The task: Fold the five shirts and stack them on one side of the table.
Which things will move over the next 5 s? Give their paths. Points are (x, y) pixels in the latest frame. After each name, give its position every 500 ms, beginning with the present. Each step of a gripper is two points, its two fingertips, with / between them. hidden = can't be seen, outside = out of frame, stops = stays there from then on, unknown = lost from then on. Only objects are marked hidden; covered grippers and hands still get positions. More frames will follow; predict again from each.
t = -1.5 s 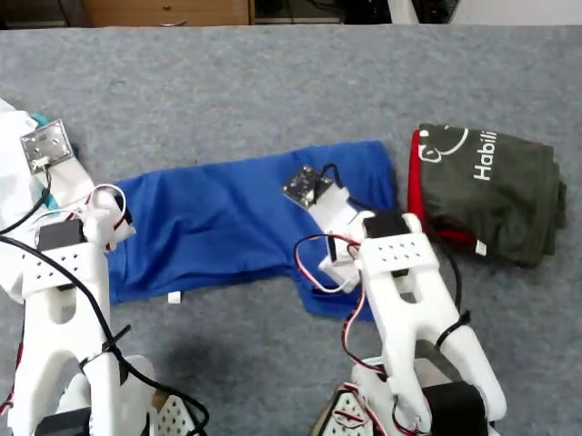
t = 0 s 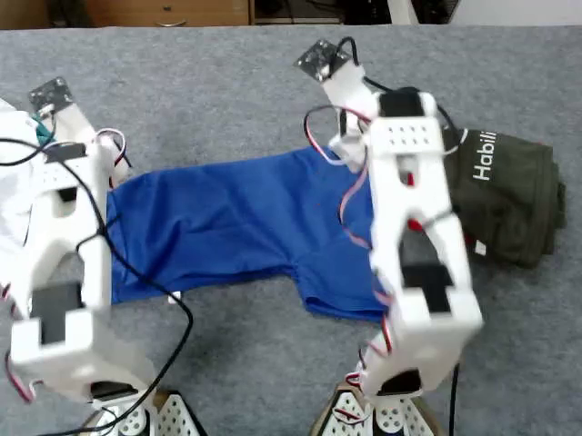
left gripper: (114, 186)/(130, 174) (111, 194)/(128, 183) (109, 201)/(125, 191) (106, 209)/(123, 200) (116, 267)/(134, 258) (114, 284)/(132, 276) (109, 295)/(127, 287) (107, 309)/(124, 301) (105, 322)/(121, 314) stops
right gripper: (368, 160)/(356, 168) (376, 157)/(363, 164) (383, 153)/(371, 161) (391, 150)/(378, 157) (394, 210)/(382, 217) (400, 232)/(387, 240) (403, 246)/(390, 254) (405, 264)/(392, 273) (406, 282)/(393, 292) (397, 294)/(388, 309) (384, 305)/(380, 326)

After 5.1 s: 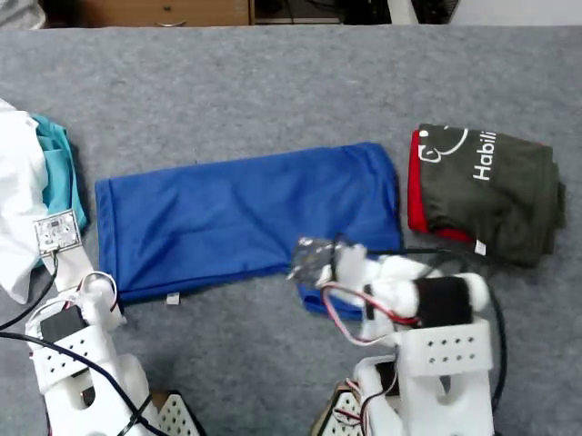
right gripper: (382, 307)/(378, 329) (368, 306)/(366, 332) (354, 304)/(355, 335) (346, 303)/(347, 338) (346, 303)/(347, 337) (346, 305)/(346, 326) (344, 294)/(344, 304) (342, 263)/(342, 273) (327, 223)/(329, 233) (318, 195)/(320, 215) (323, 172)/(324, 198)

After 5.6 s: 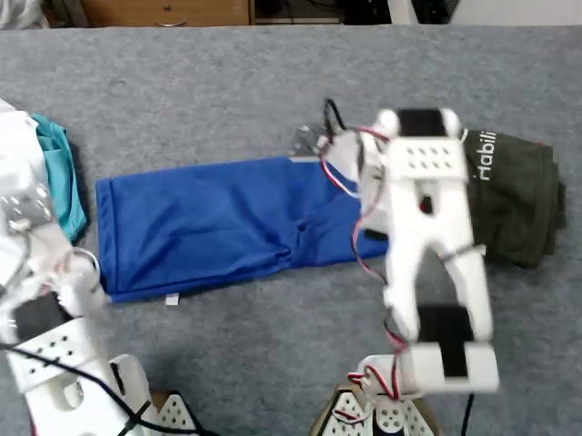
blue shirt: (247, 221) (247, 221) (247, 221) (247, 221) (248, 221) (257, 218) (292, 213) (312, 210) (320, 209) stops
left gripper: (80, 307)/(102, 295) (72, 253)/(101, 240) (90, 257)/(120, 247) (93, 263)/(126, 253) (113, 255)/(125, 251) (131, 228)/(142, 225) (222, 218)/(233, 219) (308, 208)/(318, 211) (358, 203)/(368, 206) (362, 204)/(382, 210) (320, 144)/(345, 143)
right gripper: (377, 213)/(375, 237) (382, 238)/(378, 263) (380, 240)/(376, 264) (380, 240)/(376, 264) (380, 237)/(376, 262) (399, 218)/(383, 235) (488, 163)/(465, 167) (566, 161)/(542, 154) (580, 165)/(557, 156) (568, 163)/(544, 155) (531, 143)/(507, 140)

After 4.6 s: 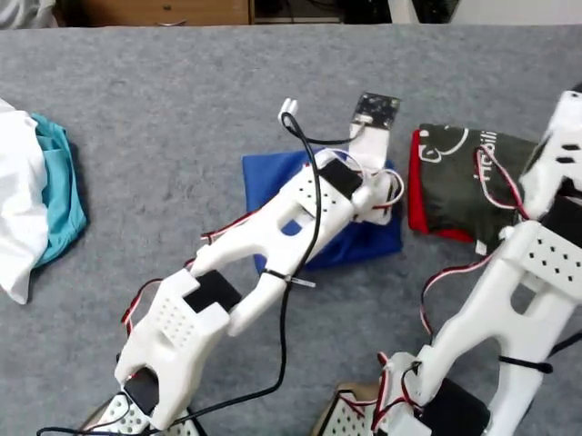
left gripper: (363, 204)/(385, 211) (309, 129)/(336, 126) (160, 133)/(183, 111) (160, 196)/(178, 184) (163, 212)/(177, 202) stops
right gripper: (566, 163)/(542, 154) (523, 138)/(498, 136) (366, 147)/(347, 160) (313, 182)/(299, 193) (335, 183)/(321, 195) (373, 151)/(358, 162) (385, 133)/(369, 144) (380, 150)/(365, 161) (378, 157)/(363, 168) (384, 125)/(369, 136) (348, 169)/(335, 180)

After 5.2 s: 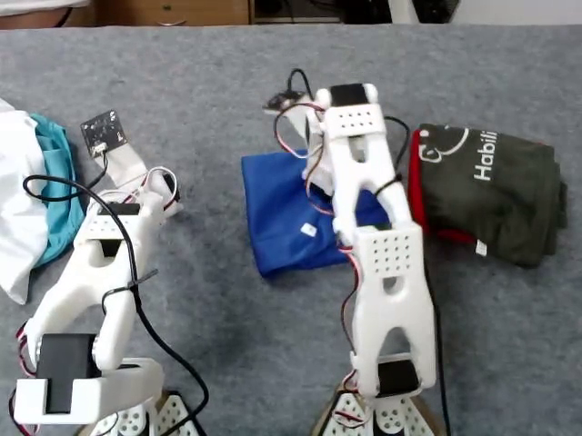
left gripper: (165, 212)/(179, 202) (165, 212)/(179, 202) (165, 212)/(180, 202) (180, 204)/(197, 194) (204, 189)/(227, 181) (218, 183)/(239, 178) (231, 177)/(251, 175) (225, 156)/(247, 152) (213, 161)/(236, 156) (199, 188)/(222, 185) (187, 216)/(214, 215)
right gripper: (334, 186)/(321, 198) (375, 209)/(362, 221) (408, 223)/(395, 235) (422, 219)/(407, 231) (421, 223)/(405, 234) (411, 227)/(395, 237) (401, 230)/(386, 240) (415, 232)/(399, 242) (434, 255)/(416, 262) (449, 285)/(428, 290) (450, 286)/(427, 289)

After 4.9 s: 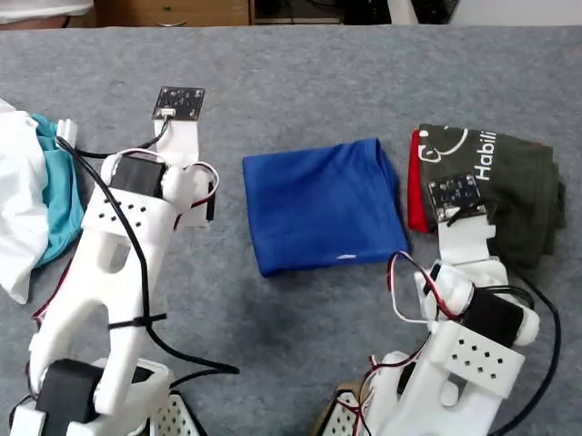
blue shirt: (323, 207) (323, 207) (323, 207) (323, 207) (323, 207) (322, 207) (321, 206) (321, 206) (332, 189) (371, 168) (424, 170)
left gripper: (186, 220)/(210, 219) (189, 201)/(227, 200) (192, 183)/(245, 181) (202, 179)/(254, 174) (205, 172)/(257, 168) (205, 171)/(257, 167) (204, 171)/(256, 167) (195, 171)/(248, 165) (186, 170)/(238, 163) stops
right gripper: (449, 289)/(427, 292) (453, 274)/(423, 275) (456, 259)/(419, 258) (424, 253)/(384, 251) (399, 246)/(359, 240) (385, 241)/(353, 236) (375, 237)/(353, 233) (367, 231)/(355, 229) (381, 201)/(369, 199) (423, 169)/(411, 167) (474, 183)/(464, 179)

